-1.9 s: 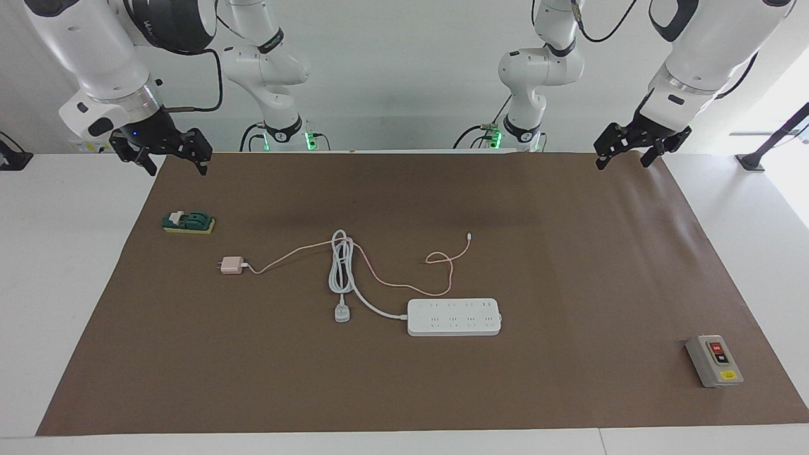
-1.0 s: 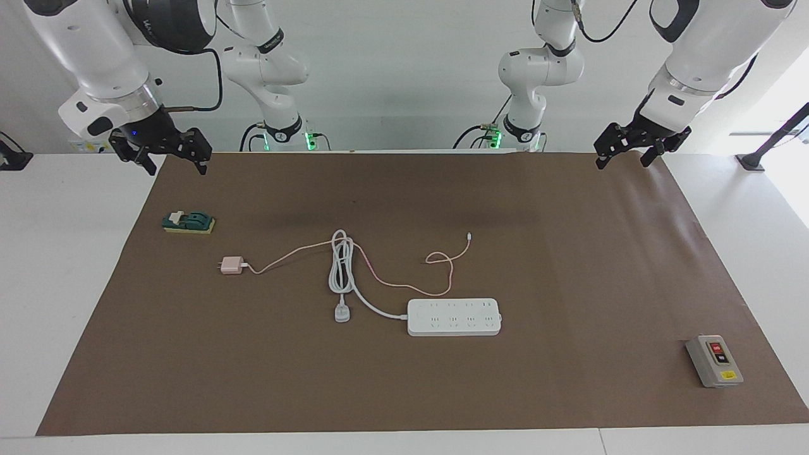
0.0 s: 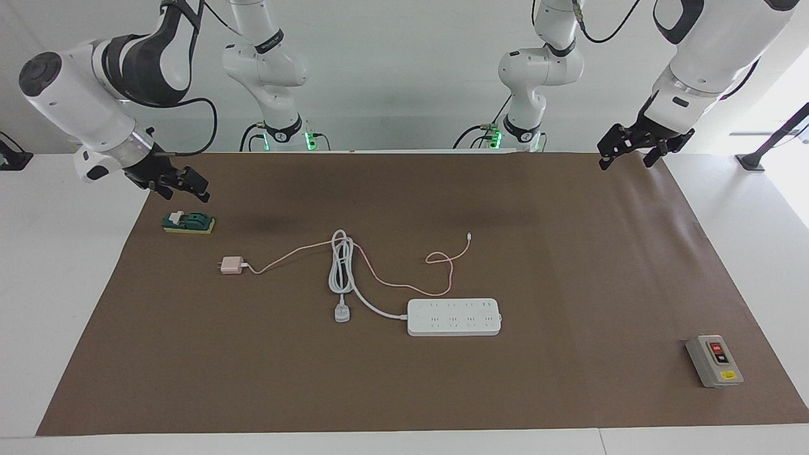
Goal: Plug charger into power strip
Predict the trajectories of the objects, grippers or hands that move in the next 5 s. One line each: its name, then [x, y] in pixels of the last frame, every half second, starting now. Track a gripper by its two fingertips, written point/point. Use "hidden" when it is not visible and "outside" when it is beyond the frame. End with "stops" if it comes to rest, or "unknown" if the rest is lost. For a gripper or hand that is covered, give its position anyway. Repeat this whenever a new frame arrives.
pink charger with cable: [231, 265] [231, 265] [231, 265] [231, 265] [231, 265] [231, 265] [231, 267] [240, 266] [270, 258] [309, 252] [367, 249]
robot's left gripper: [605, 166]/[646, 162] [603, 169]/[645, 166] [583, 189]/[623, 189] [552, 205]/[586, 214] [527, 214]/[542, 233] [507, 204]/[509, 230] [480, 229]/[476, 253] [454, 253]/[450, 268] [437, 251]/[433, 267] [439, 257]/[435, 274] [439, 256]/[435, 274]
robot's right gripper: [172, 197]/[206, 200] [193, 206]/[216, 216] [214, 213]/[222, 235] [219, 231]/[218, 257] [226, 247]/[222, 273] [229, 257]/[225, 283] [234, 260]/[231, 281] [235, 266]/[233, 280] [253, 263]/[253, 278] [310, 247]/[312, 263] [369, 244]/[371, 261]

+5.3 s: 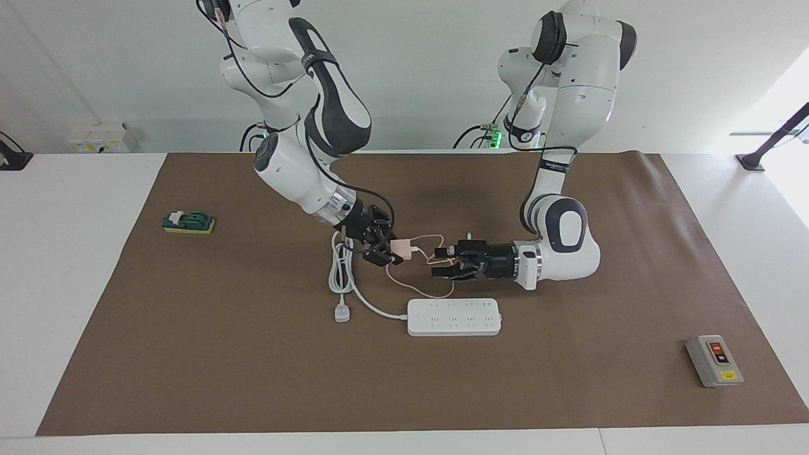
pink charger with cable: [401, 249] [416, 253] [430, 257] [431, 257] [432, 257] [433, 258] [447, 258] [481, 253] [536, 240] [602, 226] [629, 220]
robot's left gripper: [438, 255]/[434, 273] [439, 249]/[435, 268] [439, 243]/[436, 263] [440, 243]/[436, 263] [434, 246]/[432, 259] [433, 250]/[431, 257] [443, 252]/[442, 260] [481, 243]/[482, 251] [524, 233]/[531, 238] [597, 217]/[608, 219] [623, 215]/[634, 212]
robot's right gripper: [397, 246]/[398, 262] [422, 241]/[424, 258] [427, 254]/[429, 271] [428, 254]/[430, 270] [429, 254]/[431, 270] [429, 253]/[431, 270] [420, 247]/[422, 278] [386, 252]/[385, 285] [325, 234]/[333, 263] [263, 220]/[289, 236] [200, 210]/[240, 210]

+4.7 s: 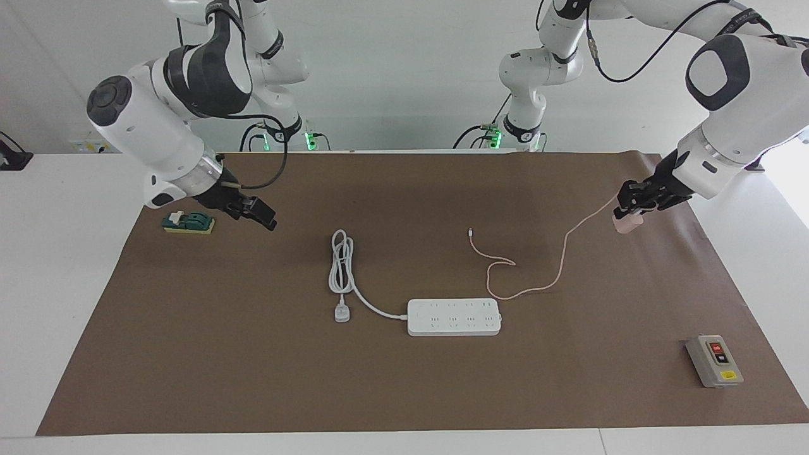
pink charger with cable: [627, 221] [629, 219] [618, 228] [569, 252] [520, 274] [487, 288] [490, 294] [492, 299] stops
robot's left gripper: [619, 214]/[631, 215] [620, 216]/[630, 211] [610, 228]/[616, 219] [565, 260]/[565, 248] [514, 284]/[511, 272] [484, 294]/[481, 282] [489, 301]/[485, 289] [490, 308]/[486, 297] stops
robot's right gripper: [239, 216]/[271, 226] [185, 199]/[230, 196] [171, 175]/[217, 168] stops

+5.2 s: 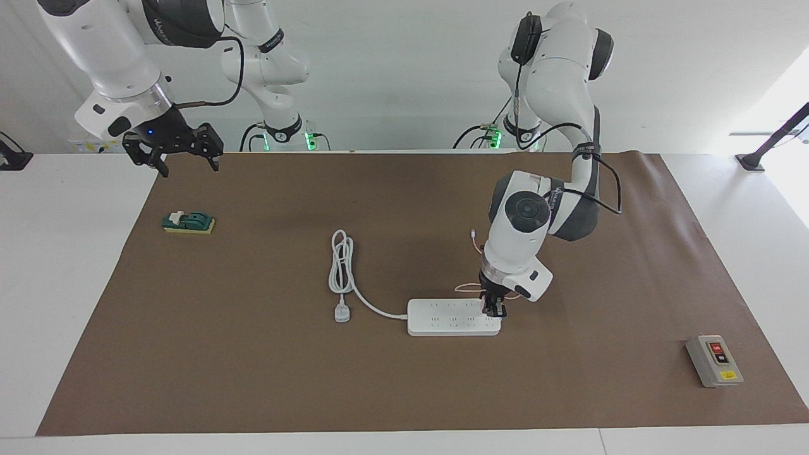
robot's left gripper: [488, 311]/[485, 299] [487, 310]/[485, 298] [488, 308]/[485, 296] [487, 307]/[485, 296] [487, 307]/[485, 295] [485, 307]/[484, 296] [485, 307]/[483, 296] [485, 307]/[483, 296] [498, 315]/[492, 285] [533, 296]/[529, 261] [622, 262]/[631, 230]

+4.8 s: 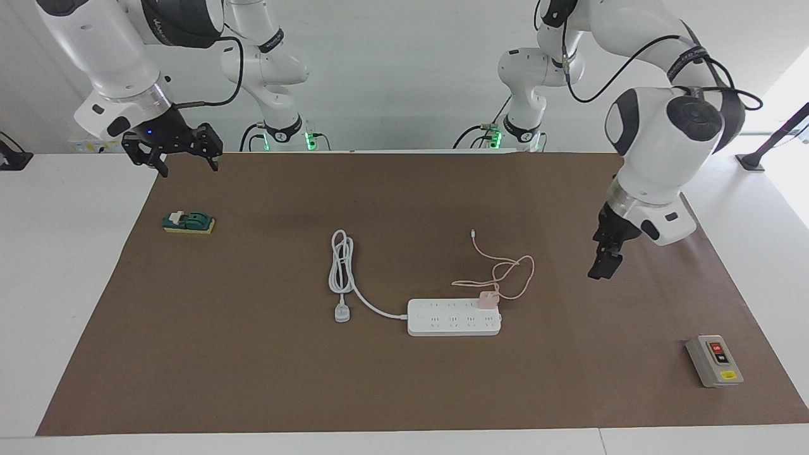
robot's left gripper: [592, 276]/[595, 242] [667, 232]/[684, 205] [668, 200]/[700, 183] [623, 192]/[664, 184] [599, 171]/[641, 166] stops

